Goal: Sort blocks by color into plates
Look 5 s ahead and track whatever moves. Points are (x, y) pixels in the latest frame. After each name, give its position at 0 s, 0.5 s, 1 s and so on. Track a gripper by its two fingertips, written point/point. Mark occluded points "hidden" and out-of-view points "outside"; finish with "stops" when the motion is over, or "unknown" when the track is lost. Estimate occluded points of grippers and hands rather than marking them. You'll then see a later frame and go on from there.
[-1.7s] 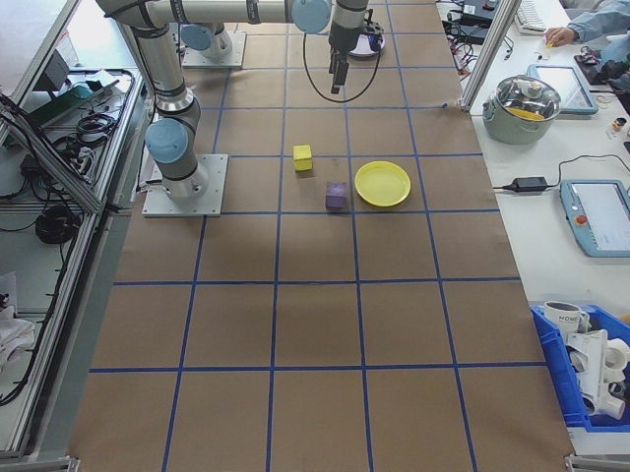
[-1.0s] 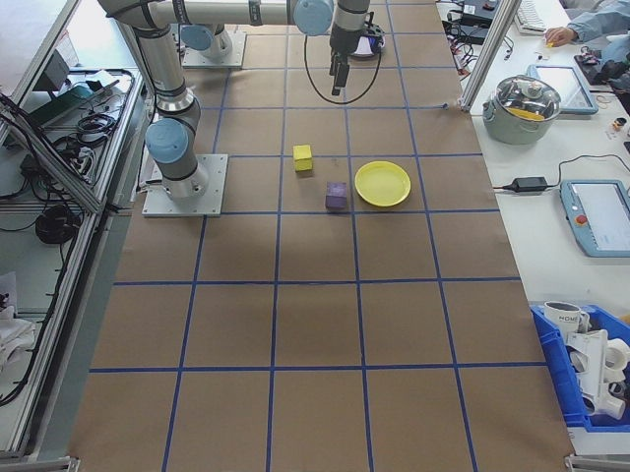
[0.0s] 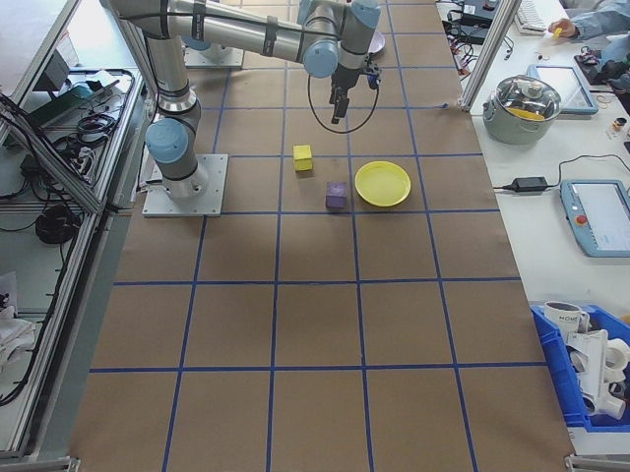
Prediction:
yellow block: (302, 157) (302, 157) (303, 157) (308, 154) (314, 152) (355, 160) (375, 168) (377, 178) (378, 185) stops
robot's right gripper: (333, 104)/(335, 123) (318, 125)/(321, 143) (303, 144)/(308, 160) (300, 160)/(301, 165) (312, 151)/(314, 158) (356, 147)/(358, 155) (378, 164)/(382, 183) (379, 170)/(383, 190) (369, 173)/(372, 195) (358, 173)/(359, 195) (335, 191)/(335, 202)

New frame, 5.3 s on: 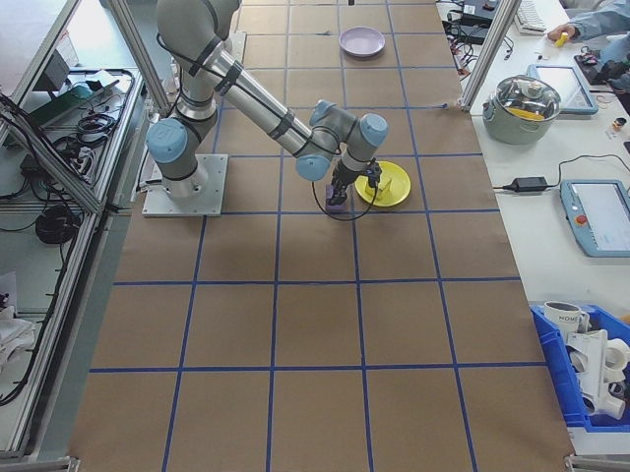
purple block: (336, 196) (331, 169) (326, 137) (317, 95) (319, 84) (325, 82) stops
robot's left gripper: outside/(353, 7) outside/(353, 6) outside/(353, 5) outside/(353, 4) outside/(354, 4) outside/(354, 4) outside/(354, 4) (352, 1)/(352, 15) (347, 26)/(351, 39) (342, 49)/(347, 62) (334, 64)/(340, 77)
robot's right gripper: (332, 193)/(332, 202) (327, 174)/(327, 183) (324, 133)/(323, 143) (317, 89)/(315, 99) (309, 60)/(307, 77) (315, 57)/(313, 77) (331, 63)/(327, 83) (339, 76)/(332, 94) (329, 62)/(321, 78) (326, 56)/(324, 74) (328, 55)/(326, 73)

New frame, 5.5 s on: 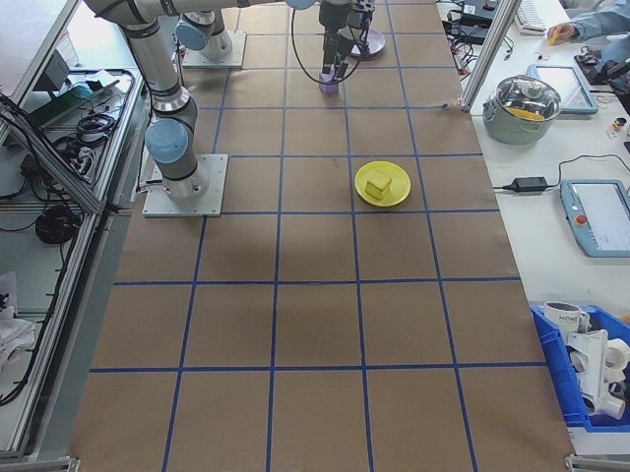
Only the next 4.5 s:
purple block: (329, 81) (330, 80) (331, 79) (338, 68) (350, 47) (363, 26) (366, 27) (368, 33) stops
robot's left gripper: (328, 72)/(334, 86) (327, 80)/(330, 88) (329, 86)/(329, 86) (336, 68)/(336, 68) (360, 29)/(360, 29) (364, 22)/(364, 22) (367, 22)/(366, 33) (369, 13)/(368, 24) outside outside

